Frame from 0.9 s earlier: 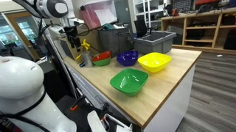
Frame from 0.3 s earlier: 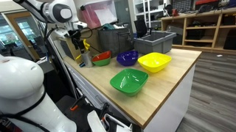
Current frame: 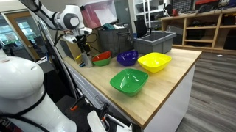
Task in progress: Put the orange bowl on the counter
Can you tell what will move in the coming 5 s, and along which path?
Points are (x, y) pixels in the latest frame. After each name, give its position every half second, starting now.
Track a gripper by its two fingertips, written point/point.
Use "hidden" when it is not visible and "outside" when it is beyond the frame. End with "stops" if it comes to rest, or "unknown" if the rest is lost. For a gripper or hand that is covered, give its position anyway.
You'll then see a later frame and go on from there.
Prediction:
orange bowl: (101, 58) (101, 58) (101, 58) (101, 58) (101, 58) (101, 58) (101, 58) (101, 56) (100, 53) (99, 50) (97, 49)
gripper: (89, 56)/(83, 53) (97, 58)/(92, 55) (105, 56)/(100, 53) (107, 54)/(104, 53) (107, 51)/(102, 48) (110, 50)/(106, 49) (110, 58)/(107, 56) (108, 58)/(107, 57) (106, 55)/(105, 55) (103, 47)/(103, 47) (98, 41)/(98, 41)

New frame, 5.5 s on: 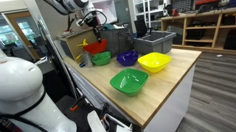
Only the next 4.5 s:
orange bowl: (96, 47) (98, 57) (100, 62) (102, 66) (105, 71) stops
gripper: (101, 42)/(100, 42) (104, 53)/(104, 52) (105, 59)/(105, 58) (107, 61)/(107, 61) (109, 61)/(107, 60) (103, 55)/(100, 52) (100, 46)/(96, 43) (100, 41)/(96, 39) (98, 36)/(95, 35) (97, 34)/(94, 33)

